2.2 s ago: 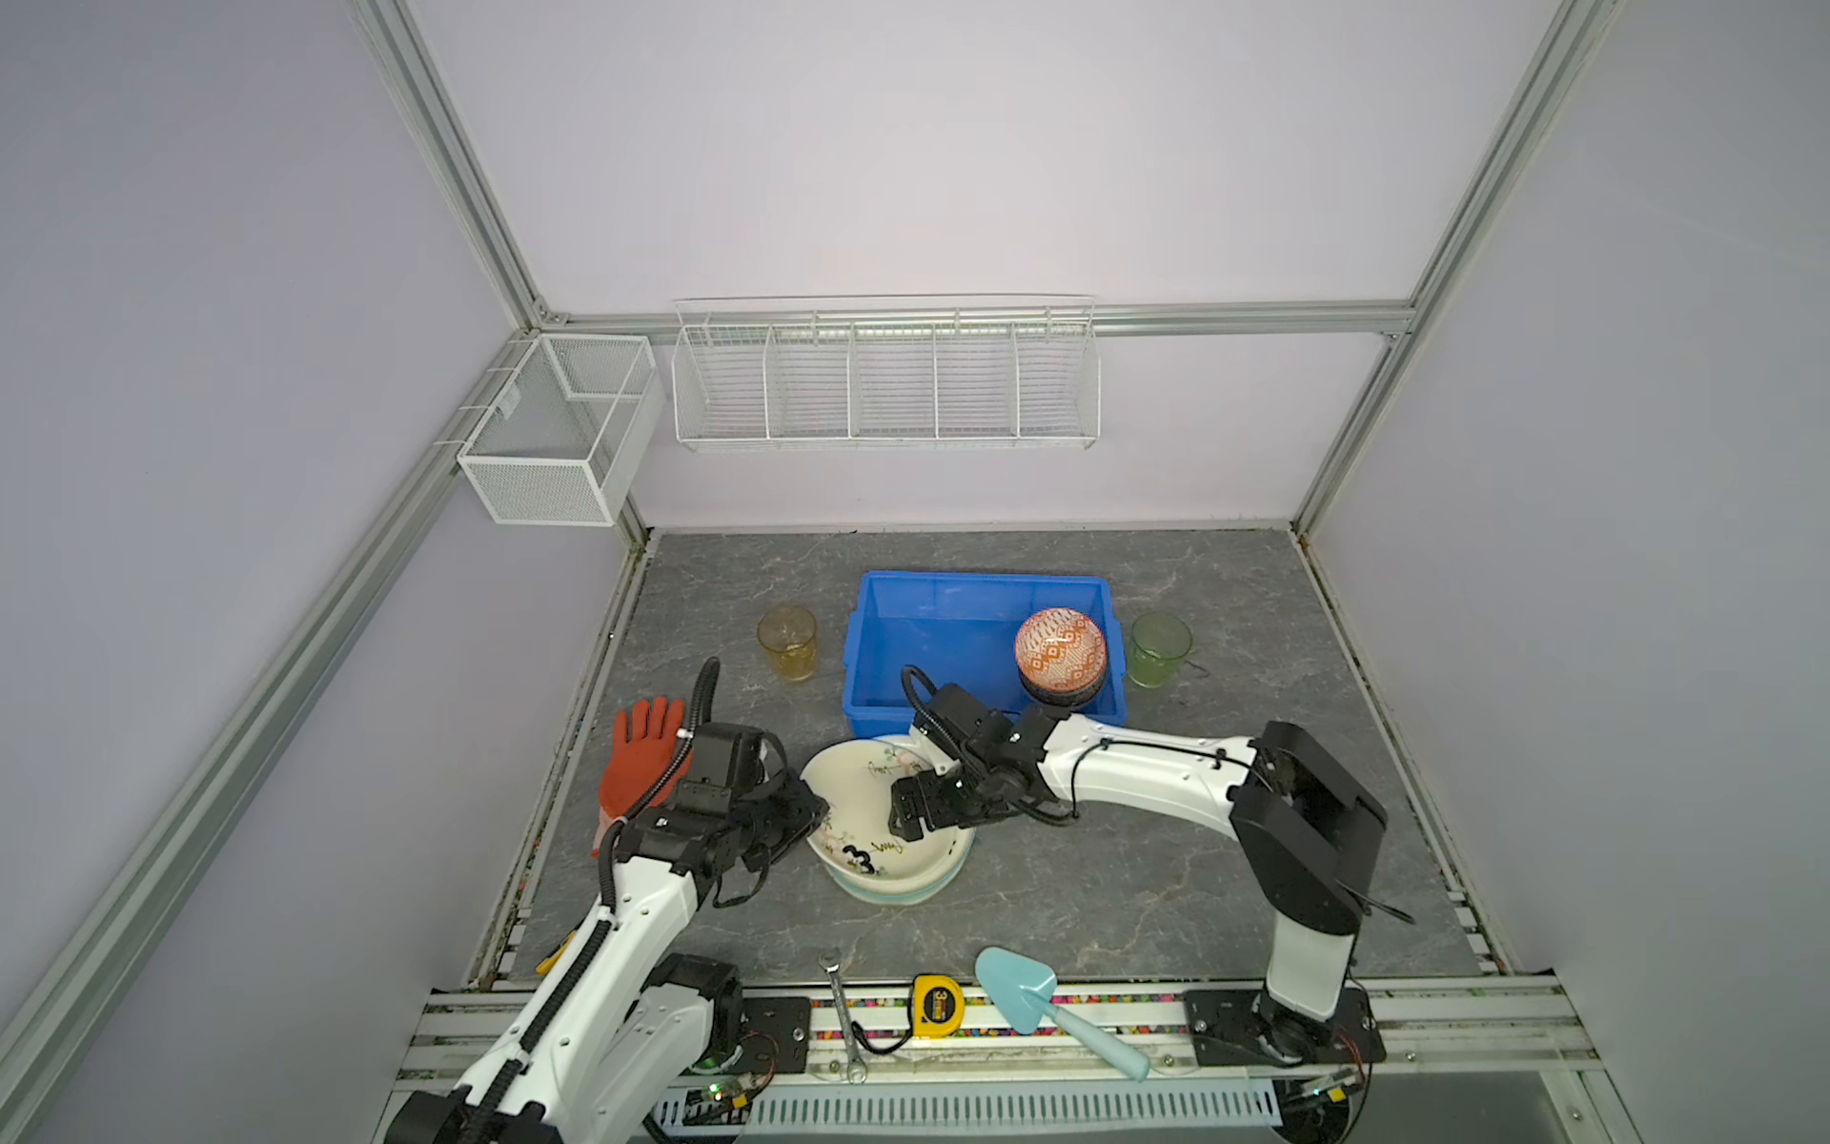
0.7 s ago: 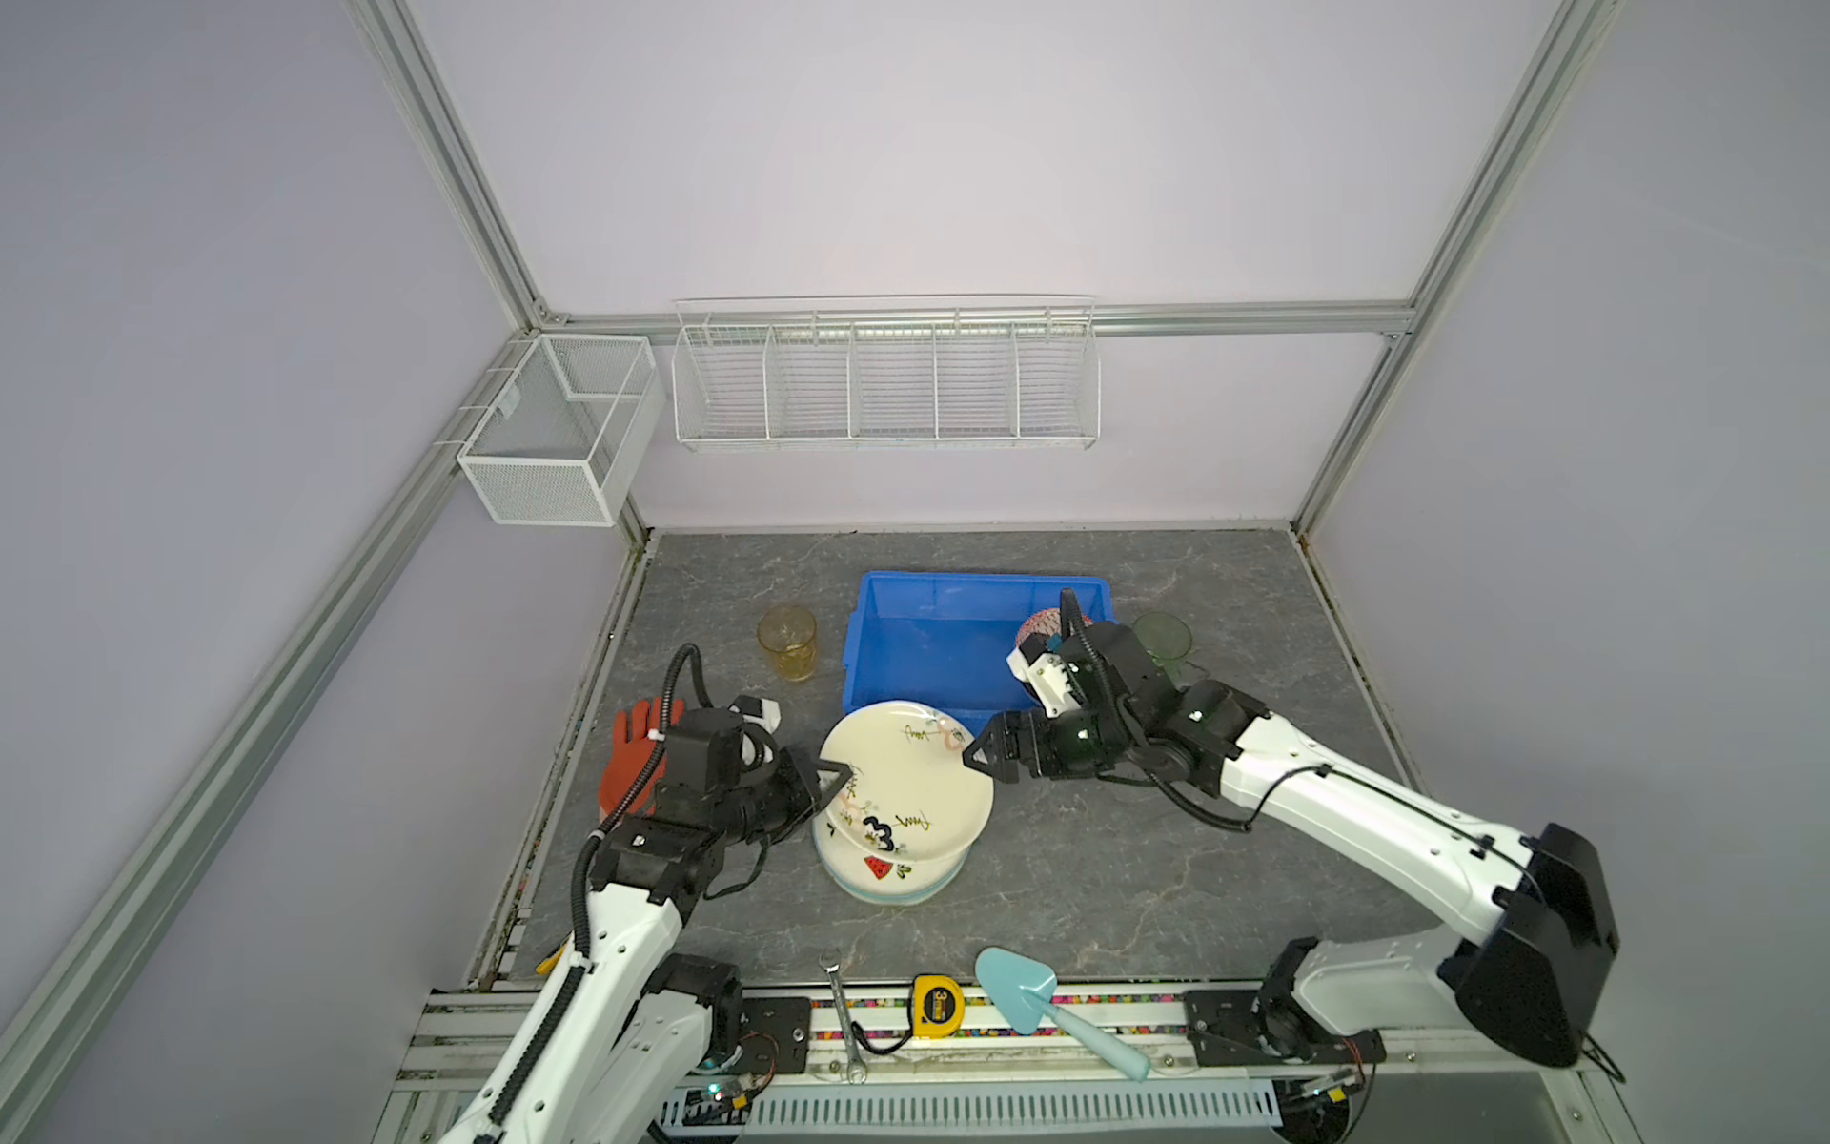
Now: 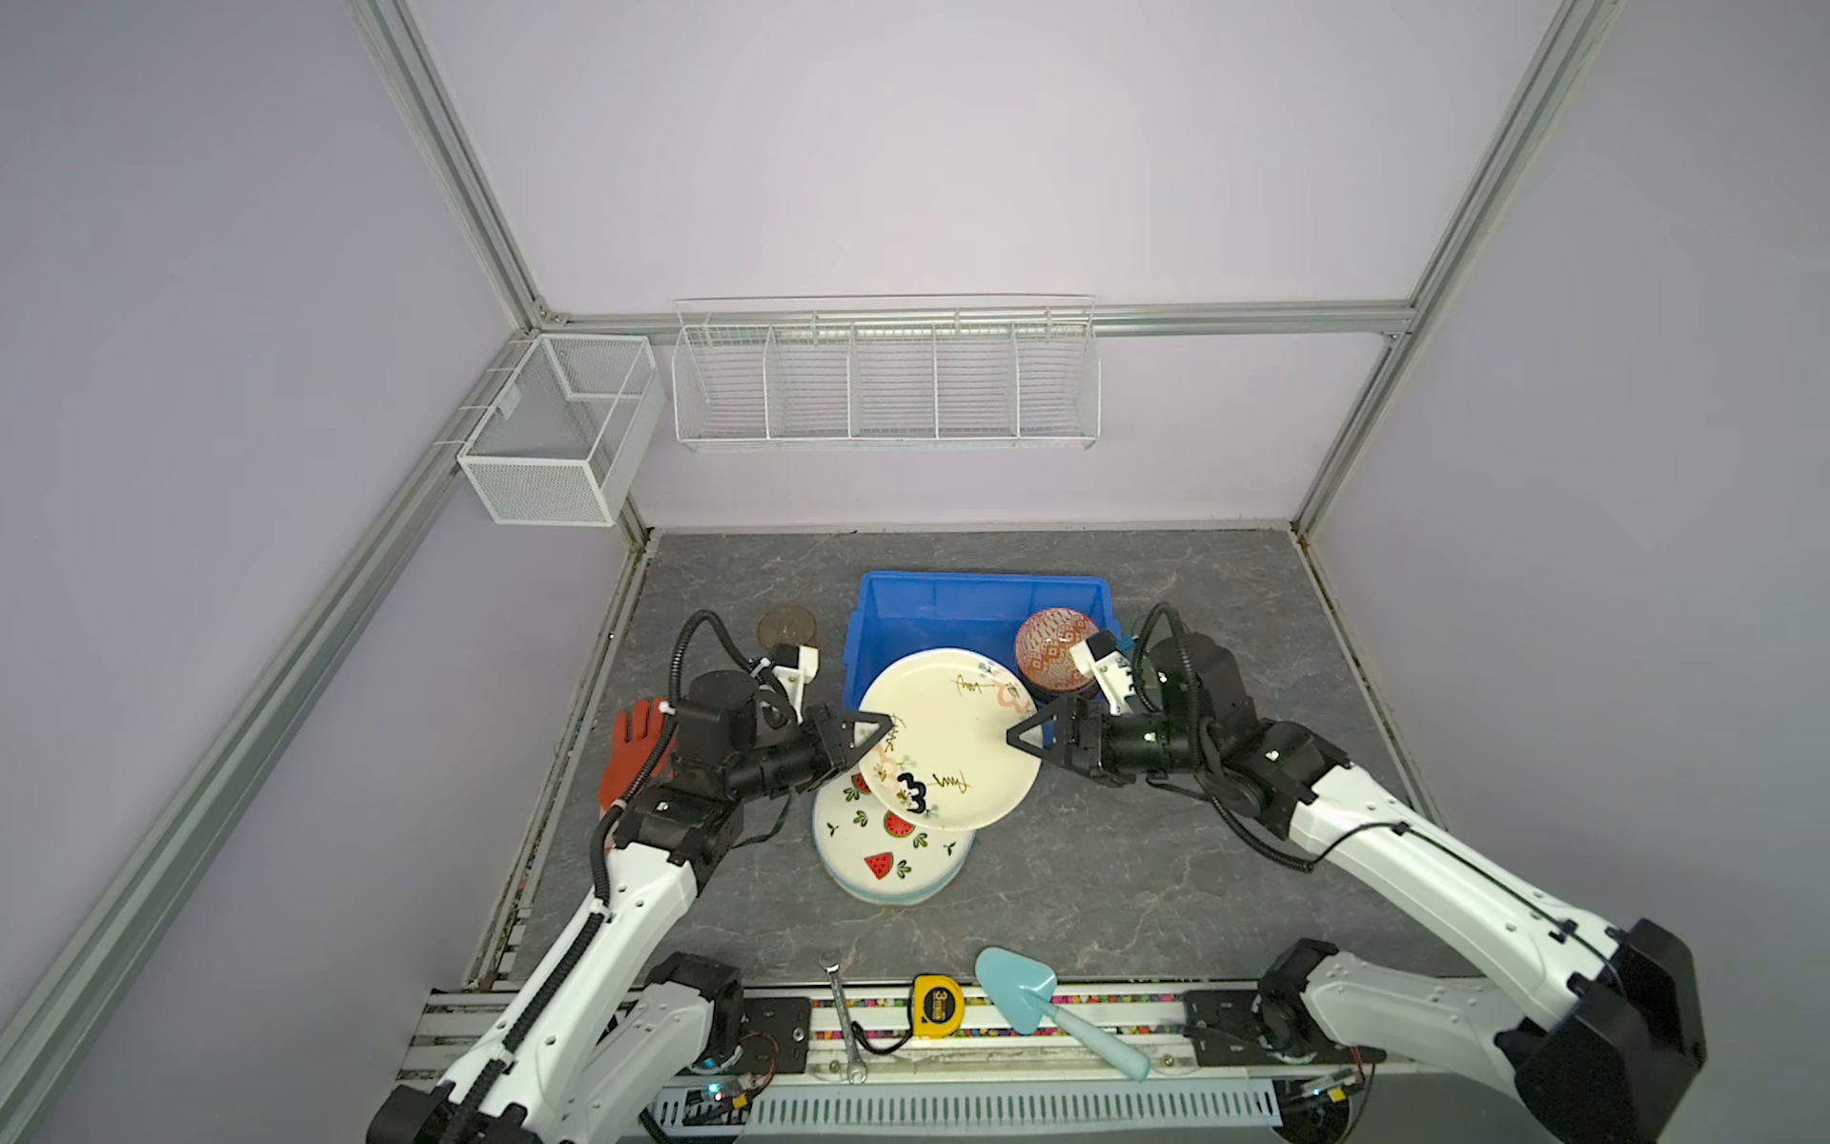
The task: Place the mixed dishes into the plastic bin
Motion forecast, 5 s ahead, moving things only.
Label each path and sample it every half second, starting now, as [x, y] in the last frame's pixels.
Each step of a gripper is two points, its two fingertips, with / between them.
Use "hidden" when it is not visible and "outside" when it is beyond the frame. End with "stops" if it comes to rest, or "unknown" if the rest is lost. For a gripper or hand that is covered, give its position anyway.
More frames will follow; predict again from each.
cream floral plate: [949, 738] [966, 736] [965, 727] [960, 710] [952, 678] [944, 641] [929, 649] stops
left gripper: [892, 721]/[878, 735] [910, 716]/[896, 730] [915, 708]/[899, 722] [903, 693]/[887, 719] [884, 675]/[870, 706] [866, 658]/[855, 689] [866, 661]/[855, 695] [869, 666]/[858, 701] stops
right gripper: [1006, 738]/[1024, 729] [1008, 724]/[1028, 721] [1013, 714]/[1032, 711] [1009, 696]/[1028, 695] [999, 664]/[1015, 668] [987, 626]/[998, 635] [966, 635]/[978, 643] [961, 638]/[972, 646] [961, 642]/[972, 649] [962, 649]/[974, 655] [965, 655]/[976, 663]

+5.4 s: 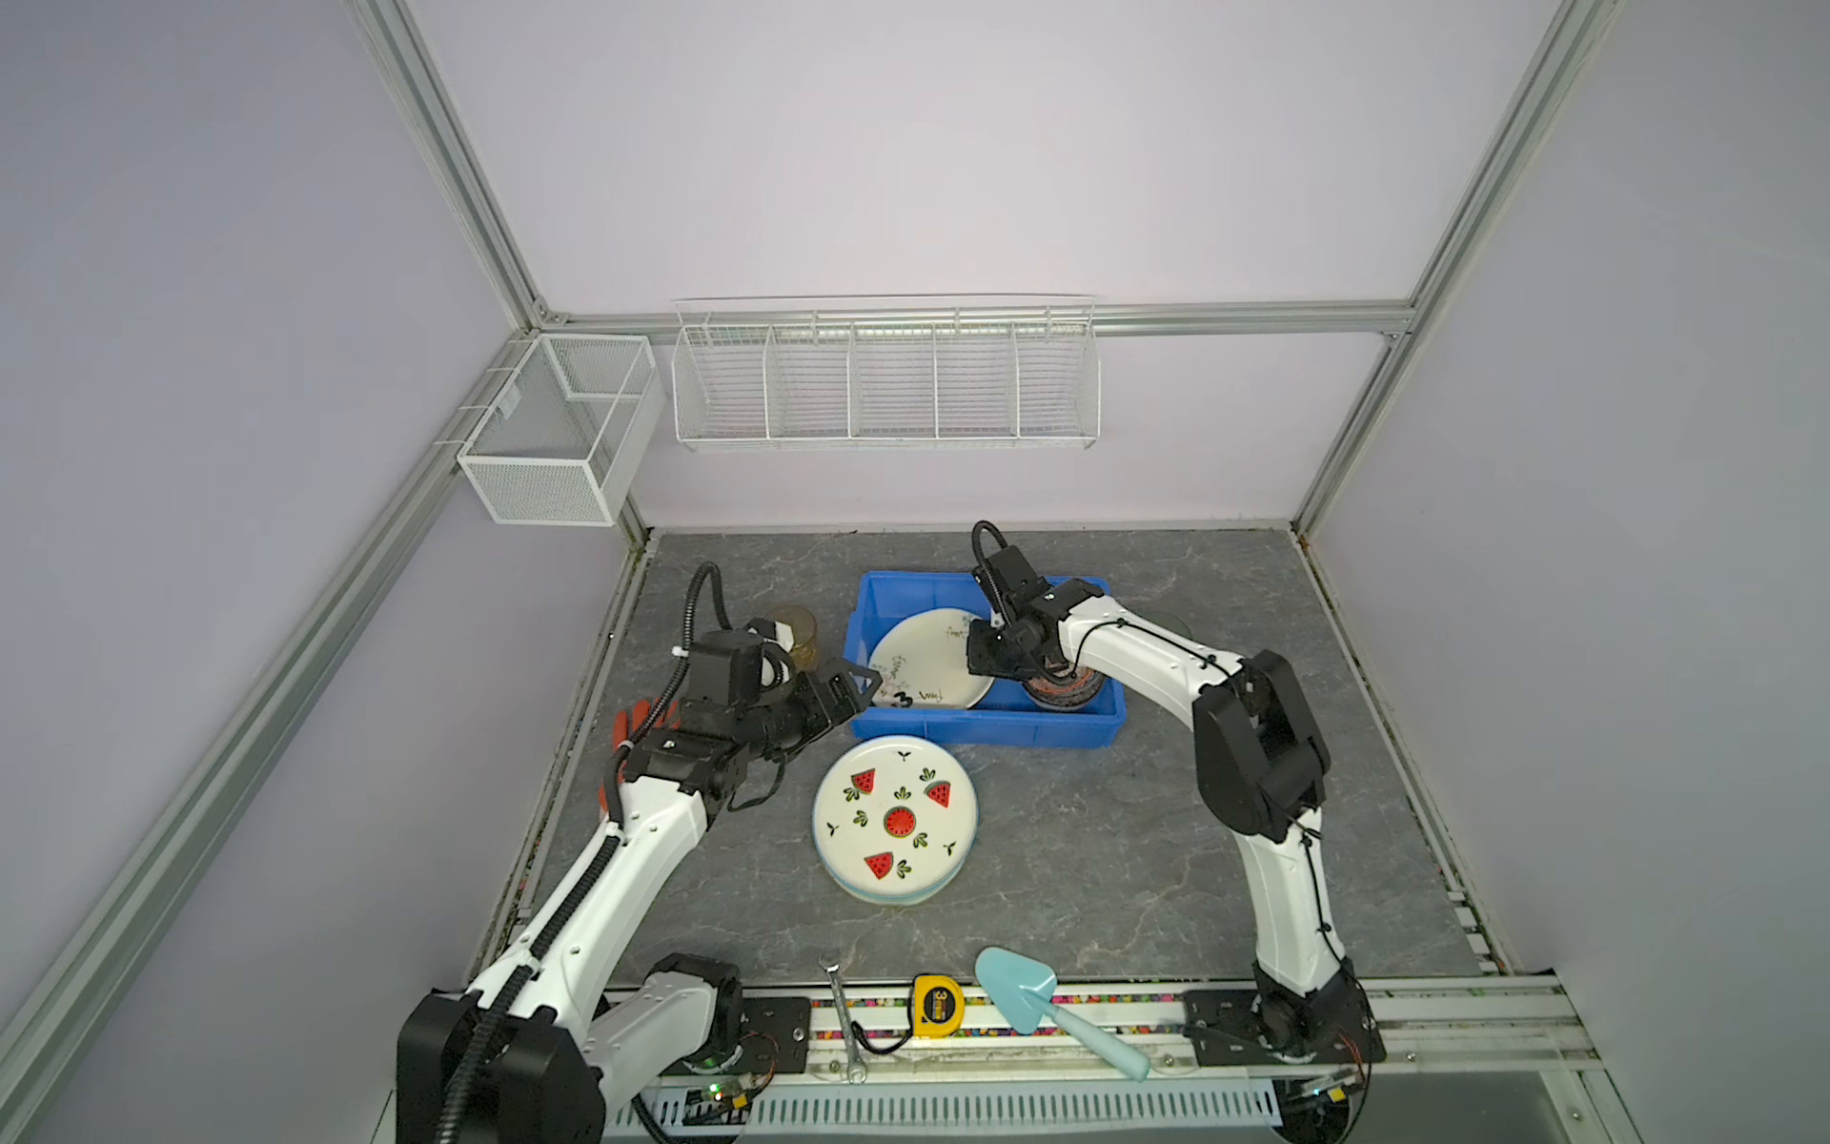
right gripper: [966, 661]/[978, 669] [961, 669]/[975, 675] [961, 672]/[972, 678] [961, 675]/[966, 655] [961, 675]/[966, 643] [976, 660]/[976, 623] [1011, 642]/[1006, 611] [1050, 649]/[1042, 627] [1063, 654]/[1054, 634] [1066, 655]/[1057, 635] [1080, 632]/[1063, 607]

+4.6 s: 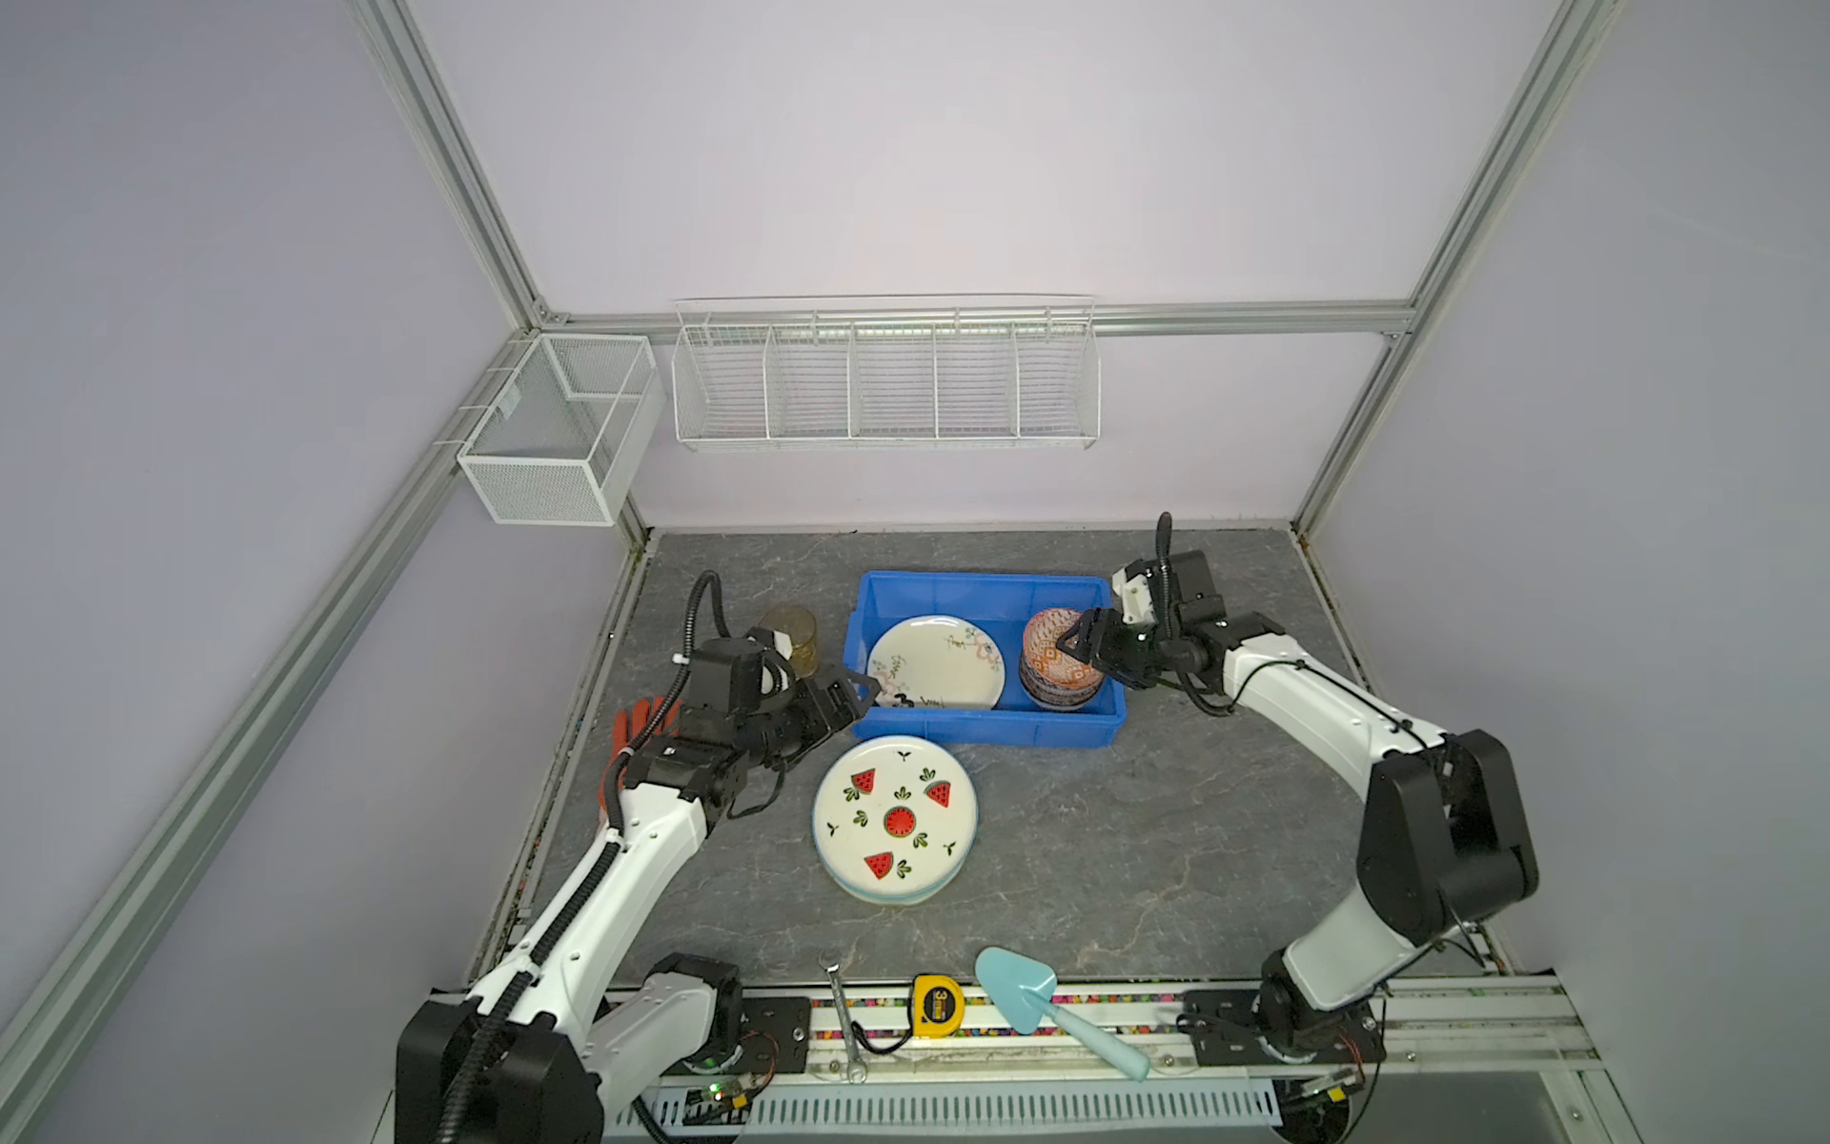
left gripper: [878, 681]/[864, 709] [869, 686]/[855, 715] [860, 736]/[850, 763] [853, 776]/[847, 801] [859, 777]/[850, 803] [866, 773]/[855, 798] [866, 778]/[855, 801] [866, 778]/[855, 801] [875, 775]/[864, 798] stops
right gripper: [1067, 655]/[1058, 635] [1084, 626]/[1064, 601] [1031, 726]/[1019, 701] [983, 808]/[978, 781] [953, 813]/[951, 783] [929, 804]/[932, 778] [918, 804]/[924, 778] [918, 804]/[924, 778] [924, 804]/[929, 778] stops

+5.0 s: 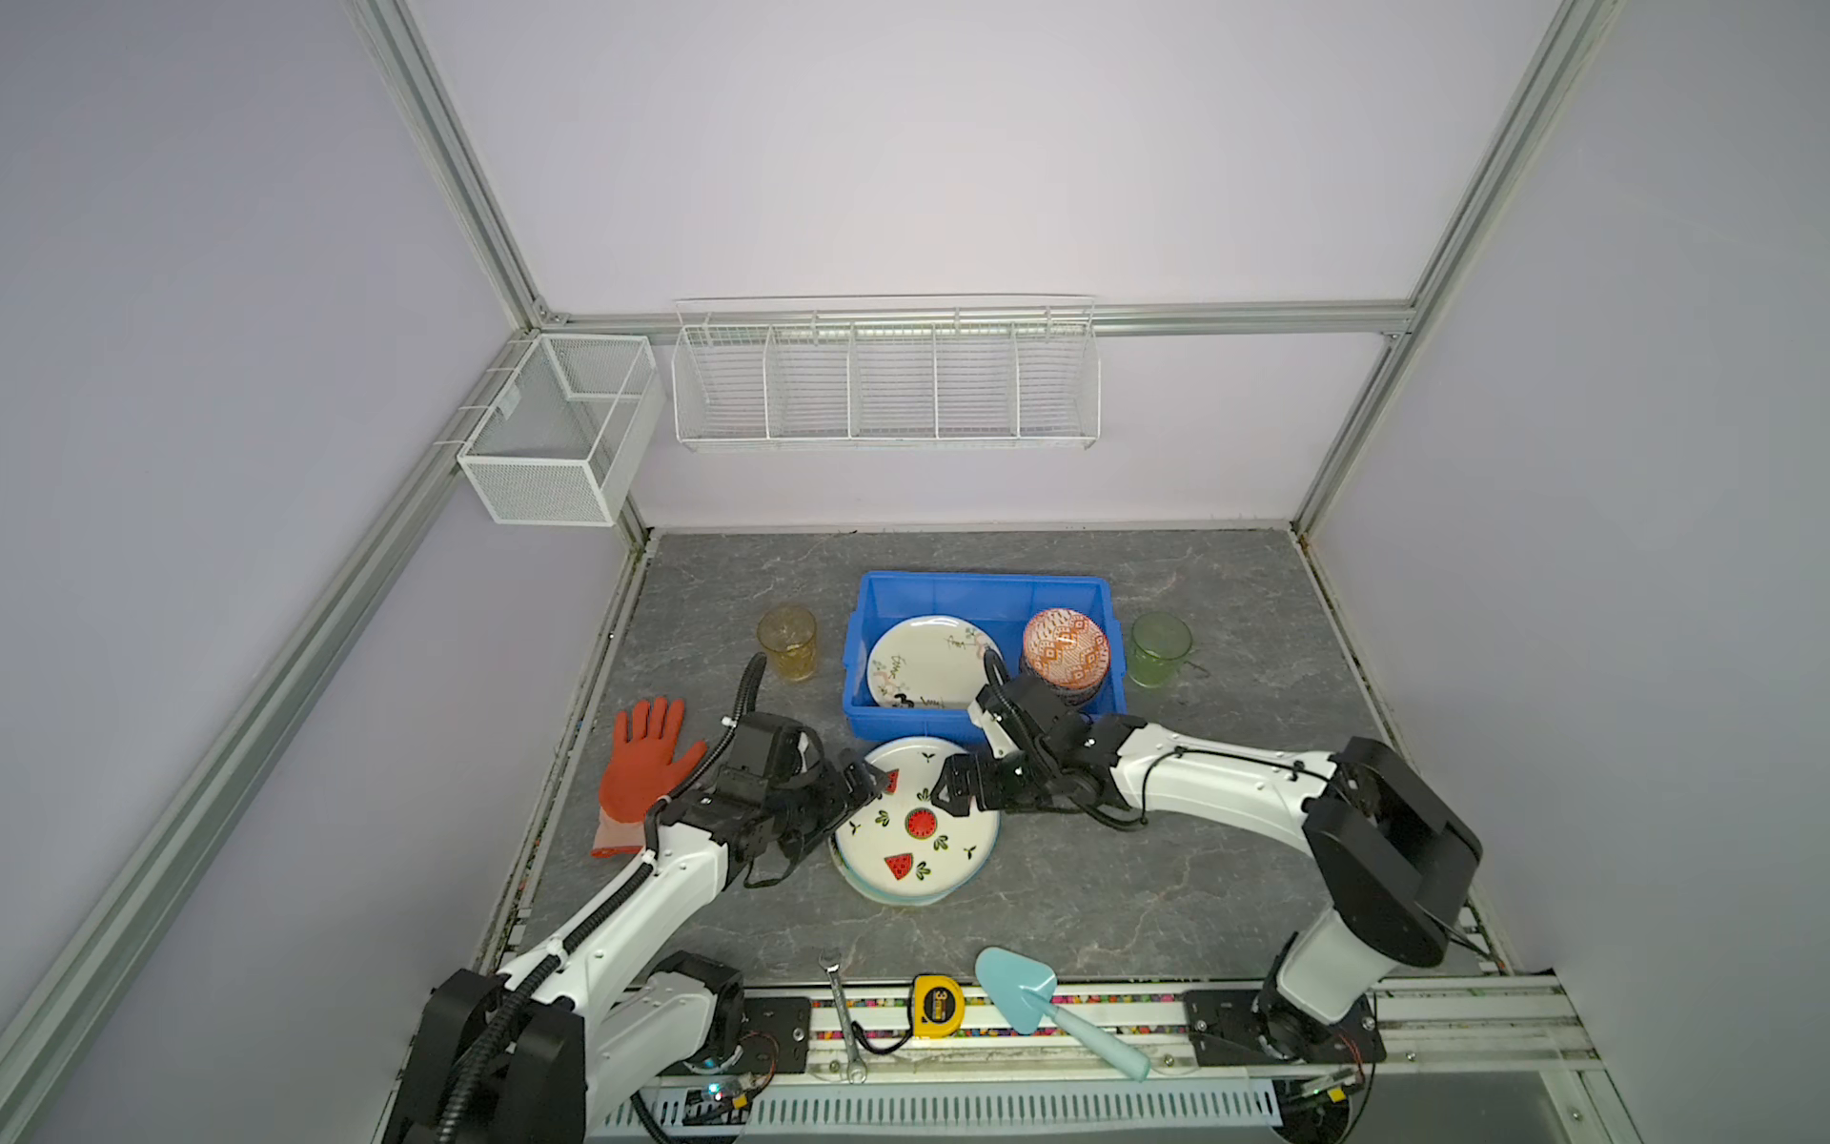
white watermelon-pattern plate: [918, 818] [924, 812] [924, 809] [912, 809] [908, 807] [906, 804] [912, 811] [922, 802] [926, 784] [925, 764] [924, 744]
right gripper: [935, 804]/[941, 778] [938, 792]/[947, 772] [941, 789]/[952, 772] [942, 785]/[959, 774] [947, 780]/[963, 773] [952, 775]/[966, 769] [963, 785]/[977, 777] [975, 778]/[989, 769] [984, 761]/[999, 756] [987, 742]/[1004, 743] [987, 725]/[1005, 728]

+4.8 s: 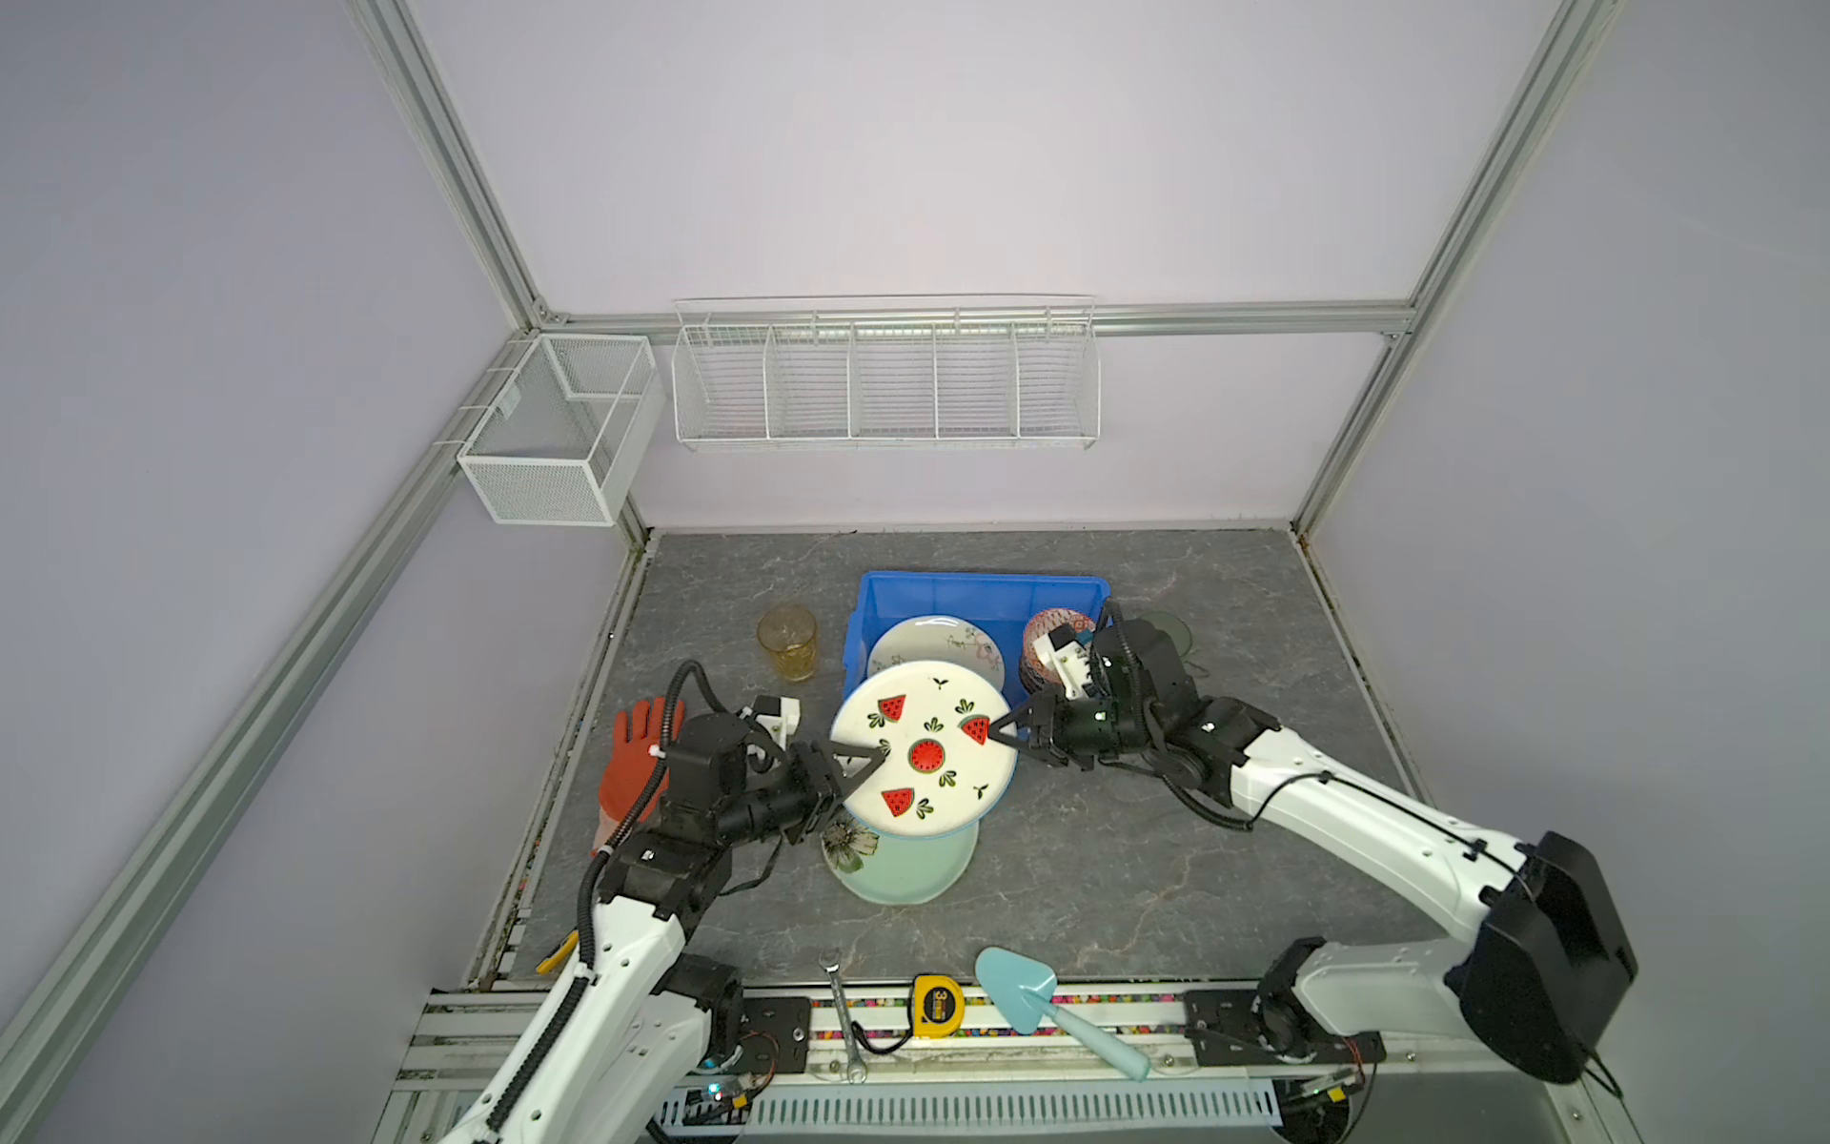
white watermelon-pattern plate: [924, 749] [924, 732] [924, 726] [926, 714] [929, 663] [929, 645] [929, 646] [929, 651] stops
left gripper: [889, 749]/[866, 769] [881, 749]/[861, 766] [881, 743]/[861, 763] [886, 728]/[866, 748] [891, 672]/[874, 687] [892, 649]/[877, 665] [895, 649]/[880, 666] [897, 652]/[883, 669] [904, 653]/[889, 670] stops
right gripper: [987, 729]/[1004, 732] [989, 715]/[1006, 721] [990, 709]/[1007, 718] [1000, 702]/[1017, 713] [1060, 691]/[1077, 715] [1097, 687]/[1114, 715] stops

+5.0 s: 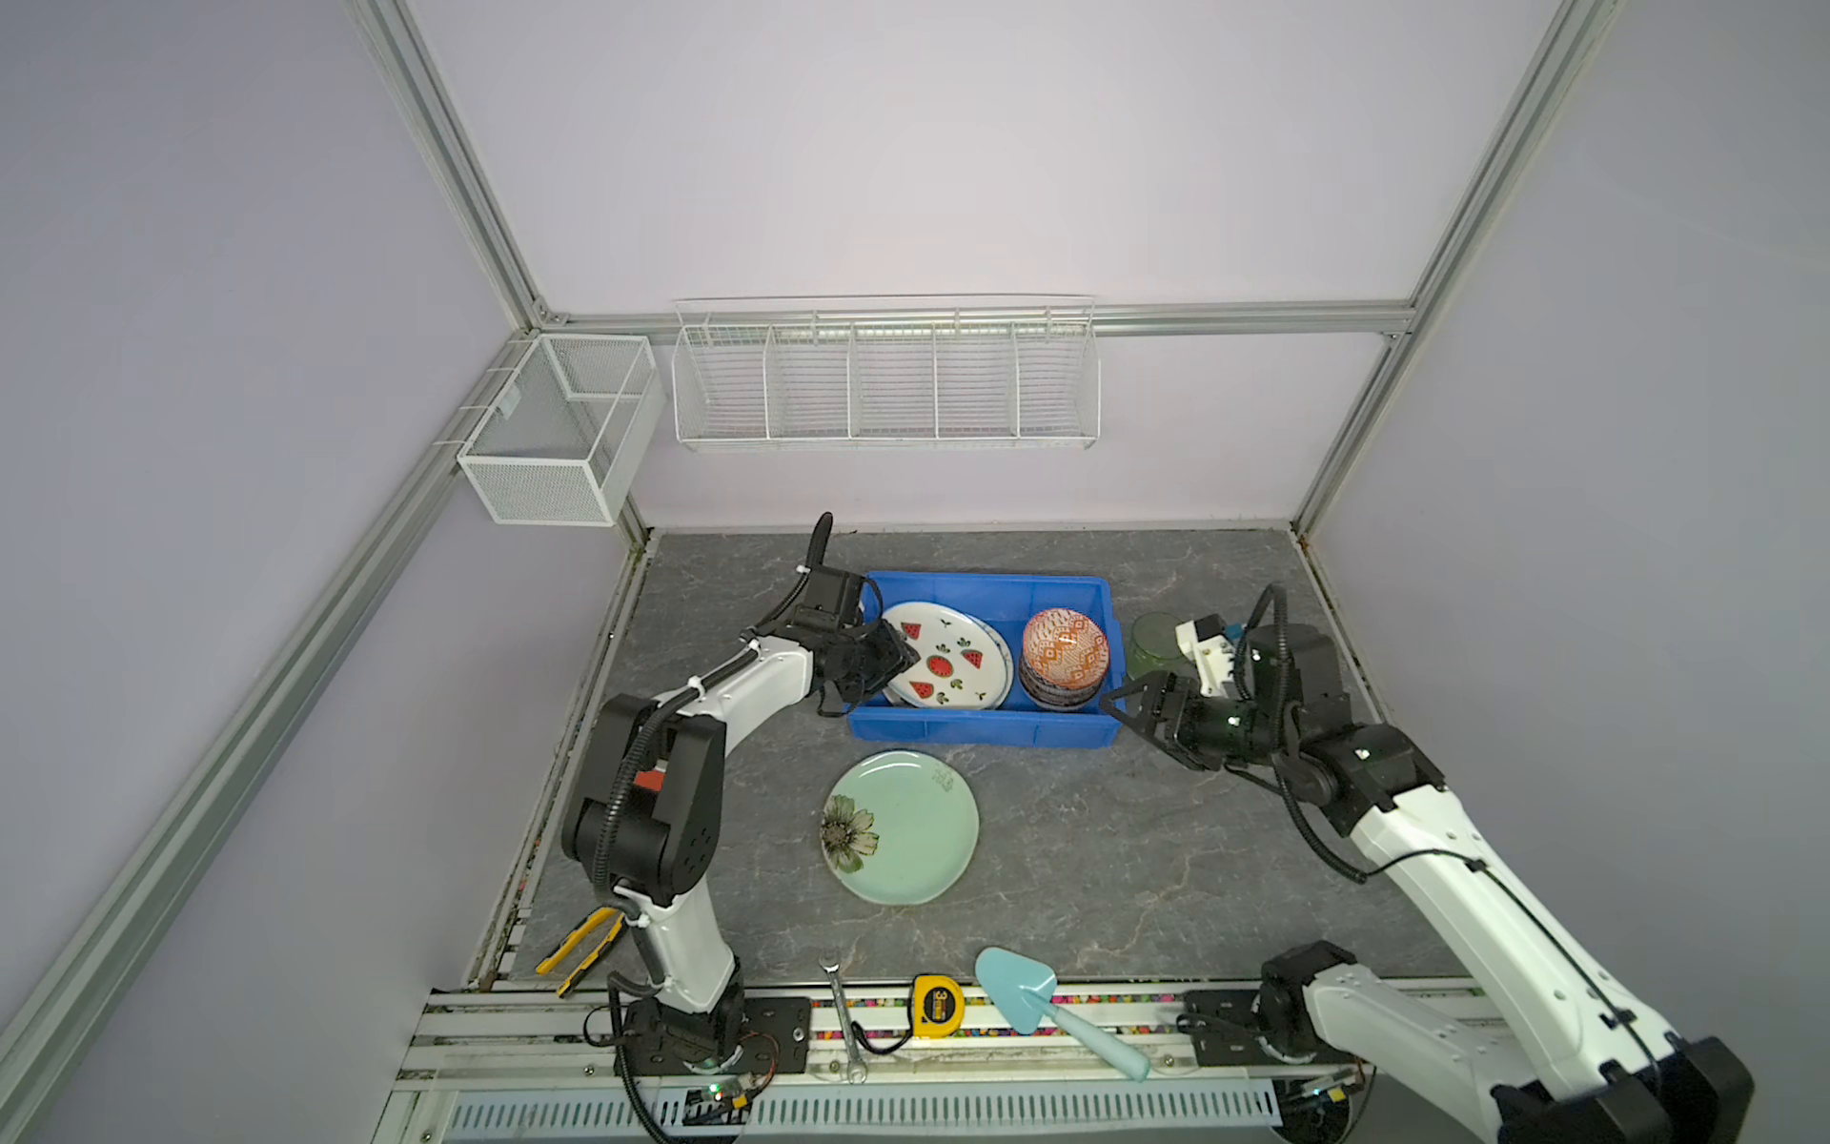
left gripper: [918, 655]/[901, 672] [922, 655]/[905, 674] [926, 655]/[909, 675] [929, 655]/[912, 675] [932, 652]/[909, 675] [937, 648]/[896, 675] [935, 638]/[878, 666] [925, 634]/[868, 660] [873, 714]/[849, 744] [856, 787]/[842, 818] [866, 818]/[849, 849]
right gripper: [1101, 695]/[1118, 721] [1099, 698]/[1117, 722] [1098, 701]/[1115, 724] [1098, 704]/[1115, 726] [1098, 704]/[1115, 726] [1102, 708]/[1116, 728] [1103, 707]/[1120, 731] [1088, 709]/[1114, 743] [1024, 781]/[1049, 809] [981, 808]/[1003, 837] [958, 809]/[978, 835]

